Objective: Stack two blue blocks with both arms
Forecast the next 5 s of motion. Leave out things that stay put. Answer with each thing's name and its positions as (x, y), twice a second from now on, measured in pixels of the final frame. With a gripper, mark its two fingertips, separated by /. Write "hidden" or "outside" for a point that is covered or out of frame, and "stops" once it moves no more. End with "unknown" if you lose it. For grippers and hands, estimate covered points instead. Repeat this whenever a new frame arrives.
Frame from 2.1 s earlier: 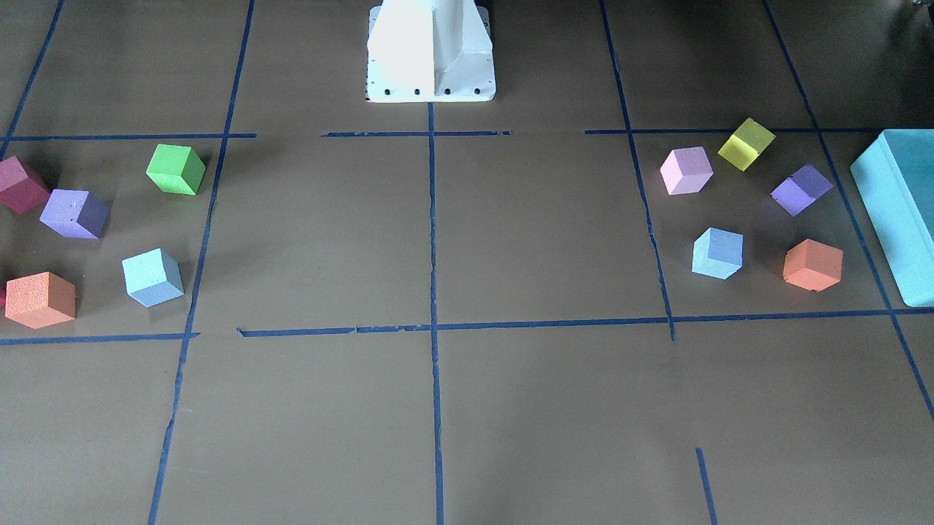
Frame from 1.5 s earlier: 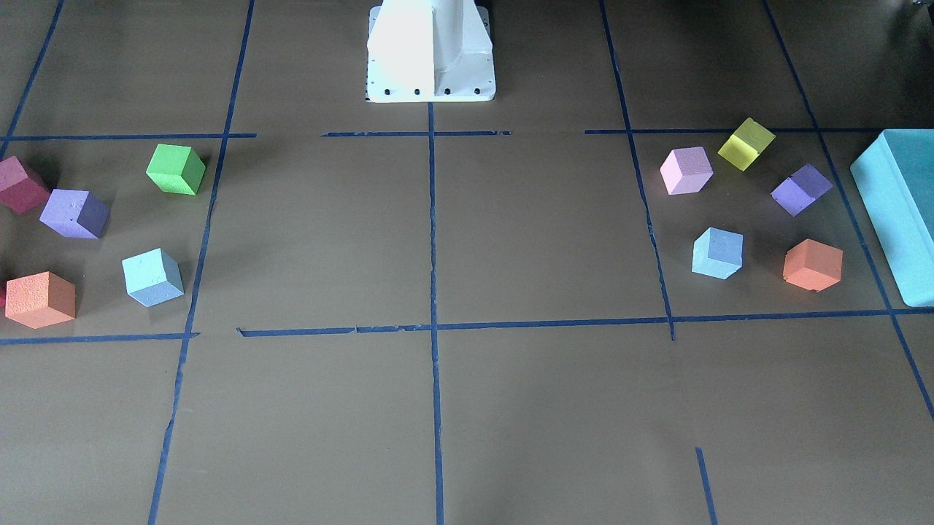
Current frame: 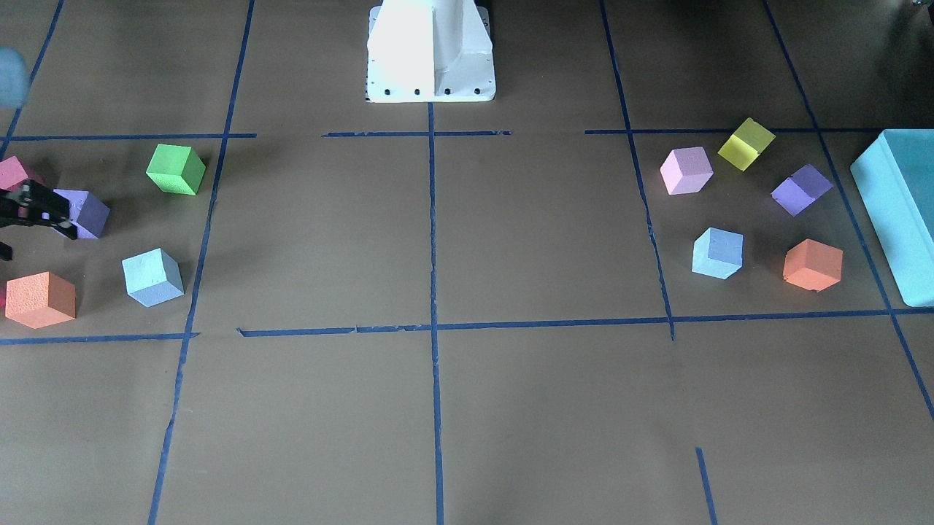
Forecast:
light blue block: (153, 277) (153, 277) (153, 277) (173, 279) (255, 273) (403, 254) (420, 246) (425, 242) (428, 239) stops
robot's left gripper: outside outside outside outside outside outside outside outside outside outside (931, 196)/(880, 173)
robot's right gripper: (135, 250)/(75, 267) (168, 261)/(111, 276) (174, 264)/(118, 278) (180, 269)/(143, 279) (292, 259)/(259, 266) (418, 248)/(387, 248) (437, 243)/(407, 241) (444, 238)/(414, 237) (446, 236)/(416, 235) (450, 233)/(418, 233) (445, 209)/(391, 210)

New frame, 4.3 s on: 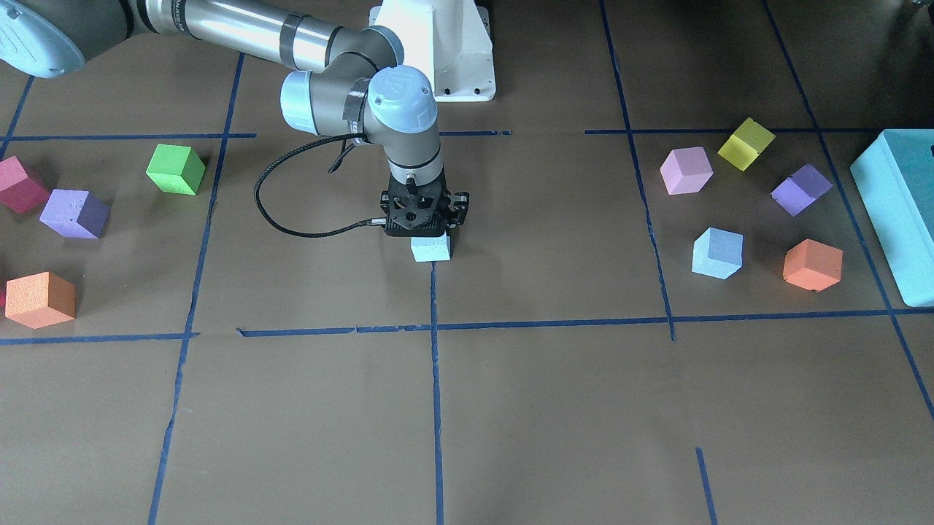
light blue block: (717, 252) (717, 252) (717, 252) (717, 252) (717, 252) (717, 252) (717, 252) (632, 232) (539, 209) (456, 192) (439, 206)
robot's left gripper: outside outside/(912, 162) (871, 219)/(822, 194) (784, 251)/(734, 228) (761, 260)/(711, 242) (745, 260)/(696, 246) (738, 261)/(694, 249) (682, 264)/(653, 258) (527, 210)/(498, 206) (457, 200)/(429, 196) (452, 210)/(424, 208)
robot's right gripper: (447, 234)/(418, 234) (463, 223)/(412, 223) (385, 195)/(328, 199) (301, 207)/(240, 211) (278, 215)/(218, 218) (280, 216)/(220, 219) (281, 216)/(222, 218) (261, 216)/(202, 217) (166, 218)/(101, 221) (146, 221)/(81, 224) (145, 230)/(81, 234)

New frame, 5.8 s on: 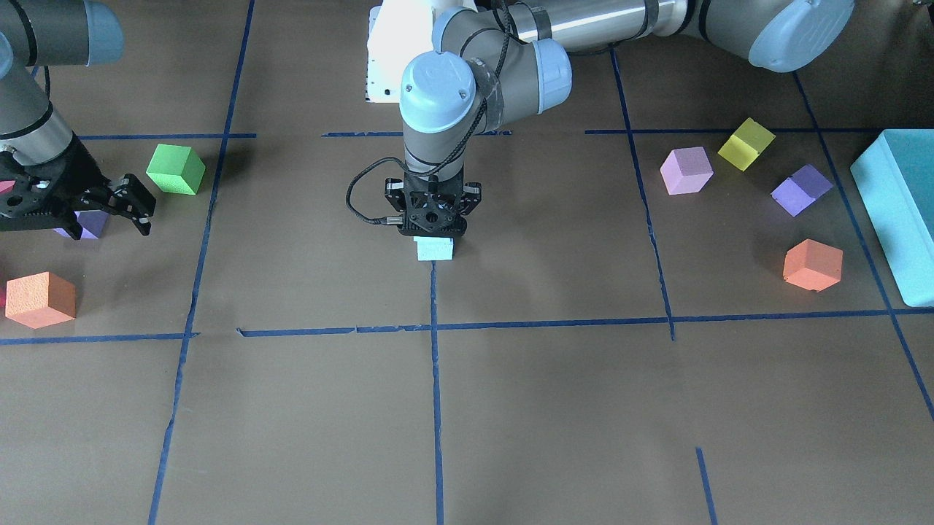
robot's left gripper: (445, 221)/(417, 220) (444, 223)/(416, 221) (454, 222)/(410, 220) (470, 216)/(414, 213) (608, 211)/(548, 200) (824, 213)/(763, 194) outside outside outside outside outside
robot's right gripper: (145, 232)/(81, 235) (145, 233)/(82, 237) (147, 237)/(84, 241) (148, 237)/(85, 241) (100, 233)/(35, 240) outside outside outside outside outside outside

